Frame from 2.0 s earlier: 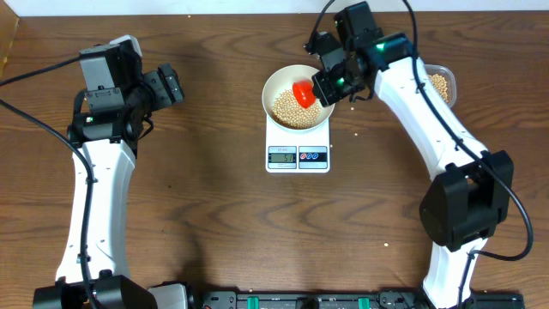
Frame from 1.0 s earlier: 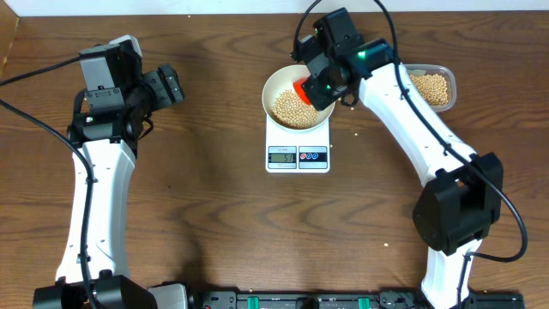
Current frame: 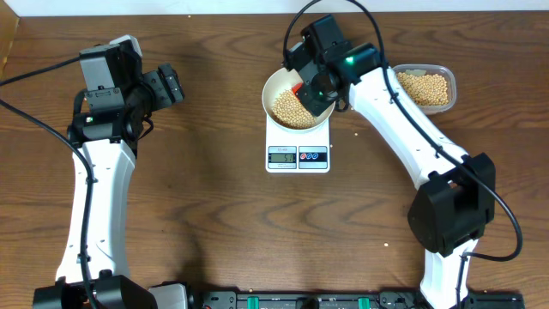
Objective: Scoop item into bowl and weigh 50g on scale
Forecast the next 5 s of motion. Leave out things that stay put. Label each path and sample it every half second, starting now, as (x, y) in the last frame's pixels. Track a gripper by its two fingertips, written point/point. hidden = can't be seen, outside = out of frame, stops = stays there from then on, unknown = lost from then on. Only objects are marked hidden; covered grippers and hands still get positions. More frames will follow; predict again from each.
red measuring scoop: (305, 91) (300, 95) (295, 101) (292, 102) (296, 98) (305, 86) (314, 74) (346, 61) (413, 66) (429, 78) hidden
robot's right gripper: (310, 96)/(310, 96) (304, 100)/(304, 100) (298, 103)/(298, 103) (294, 105)/(294, 105) (305, 96)/(305, 96) (317, 81)/(317, 81) (324, 73)/(324, 73) (368, 57)/(368, 57) (444, 70)/(444, 70) (443, 81)/(443, 81) (441, 69)/(441, 69)

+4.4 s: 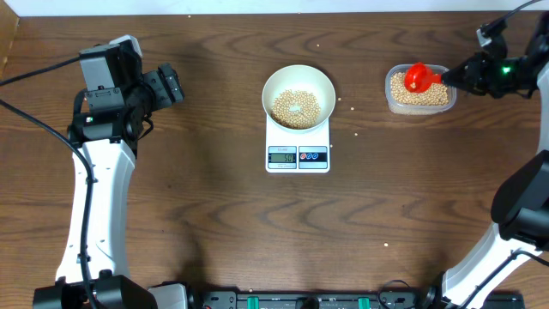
red measuring scoop: (429, 78) hidden hidden hidden hidden (446, 74) (447, 82) (450, 88) (453, 95) (451, 99) (443, 101)
robot's right gripper: (444, 79)/(444, 79) (436, 73)/(436, 73) (439, 63)/(439, 63) (442, 71)/(442, 71) (437, 75)/(437, 75) (457, 70)/(457, 70) (458, 78)/(458, 78) (455, 81)/(460, 86) (451, 78)/(469, 97) (448, 81)/(469, 100) (445, 91)/(469, 112)

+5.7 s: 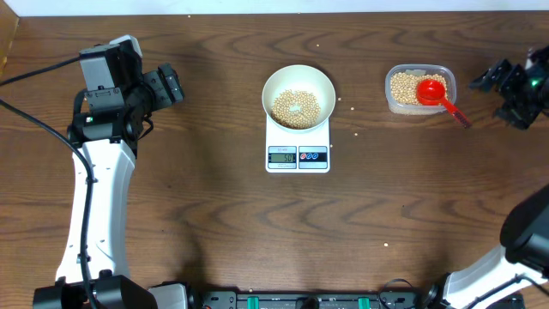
robot's left gripper: (137, 88)/(175, 77) (137, 88)/(176, 77) (137, 88)/(176, 77) (137, 88)/(176, 77) (137, 88)/(175, 77) (137, 88)/(175, 77) (137, 88)/(176, 77) (137, 88)/(175, 77) (137, 88)/(175, 77) (138, 92)/(178, 82) (139, 153)/(183, 146)
robot's right gripper: (473, 82)/(497, 108) (492, 59)/(531, 82) (485, 76)/(522, 103) (469, 91)/(519, 103) (459, 136)/(517, 140) (419, 168)/(469, 169) (404, 175)/(450, 173) stops

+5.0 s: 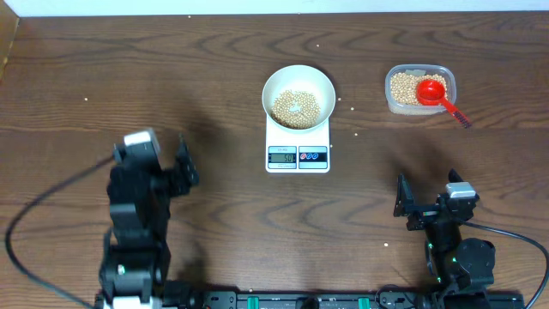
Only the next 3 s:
robot's left gripper: (139, 153)/(183, 146) (136, 175)/(178, 166) (143, 183)/(183, 174) (148, 181)/(188, 174) stops

